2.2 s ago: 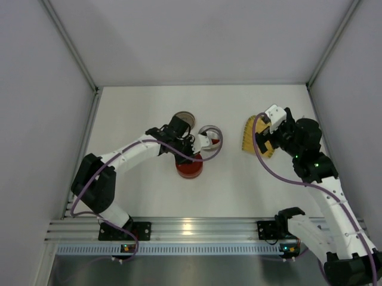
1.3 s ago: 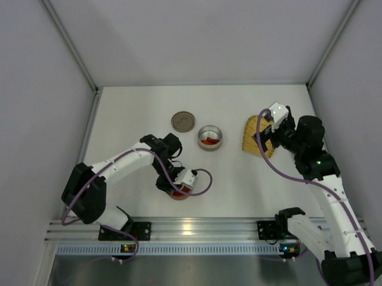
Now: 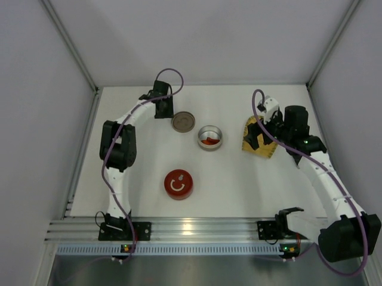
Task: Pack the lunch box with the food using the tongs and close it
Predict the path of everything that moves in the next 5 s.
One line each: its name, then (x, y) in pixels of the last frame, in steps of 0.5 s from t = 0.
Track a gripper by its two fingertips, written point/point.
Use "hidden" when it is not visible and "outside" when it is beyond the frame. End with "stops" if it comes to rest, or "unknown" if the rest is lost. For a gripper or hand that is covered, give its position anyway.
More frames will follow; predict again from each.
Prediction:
brown round lid: (183, 122) (184, 124) (185, 122) (188, 121) (190, 130) (190, 130) (190, 130) (189, 128) (192, 122) (207, 116) (216, 125)
robot's left gripper: (163, 117)/(171, 117) (172, 121)/(172, 121) (166, 108)/(166, 108) (178, 123)/(178, 123) (183, 130)/(183, 130) (184, 130)/(184, 130) (184, 131)/(184, 131) (185, 131)/(185, 131) (185, 136)/(186, 135) (140, 121)/(154, 117) (134, 125)/(150, 125)
robot's right gripper: (245, 137)/(262, 126) (246, 137)/(263, 126) (235, 135)/(250, 128) (220, 125)/(224, 119) (207, 137)/(210, 125) (203, 140)/(206, 127) (199, 138)/(201, 126) (196, 136)/(197, 129) (197, 128)/(197, 127) (215, 106)/(216, 105) (219, 131)/(219, 130)

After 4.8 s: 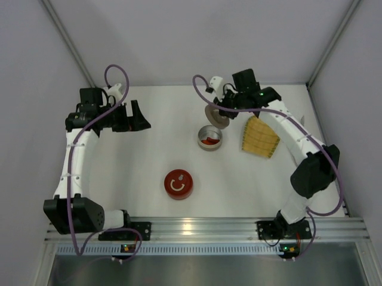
brown round lid: (217, 116) (216, 135) (211, 132) (211, 135) (210, 136) (209, 135) (207, 134) (207, 133) (208, 135) stops
robot's left gripper: (133, 126)/(150, 125) (131, 124)/(147, 123) (123, 124)/(139, 121) (124, 124)/(139, 122) (124, 124)/(139, 122) (125, 124)/(139, 122) (125, 125)/(140, 123) (125, 125)/(140, 123) stops
robot's right gripper: (220, 114)/(220, 113) (216, 131)/(216, 131) (210, 129)/(211, 129) (210, 132)/(210, 132) (209, 134)/(209, 133) (208, 133)/(208, 133) (206, 131)/(206, 131) (206, 130)/(206, 129) (208, 131)/(208, 130) (207, 133)/(208, 132) (207, 139)/(207, 136)

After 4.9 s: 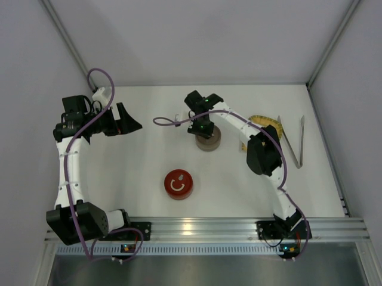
brown round lid: (208, 136) (210, 140) (215, 155) (211, 165) stops
steel bowl with red food: (208, 138) (210, 141) (215, 157) (211, 167) stops
robot's right gripper: (207, 139)/(208, 135) (208, 141)/(209, 140) (211, 155)/(212, 155) (206, 166)/(208, 165) (205, 168)/(208, 167) (208, 163)/(211, 163) (215, 154)/(216, 154) (205, 168)/(206, 168) (206, 173)/(207, 171) (204, 175)/(212, 166) (206, 167)/(216, 156)

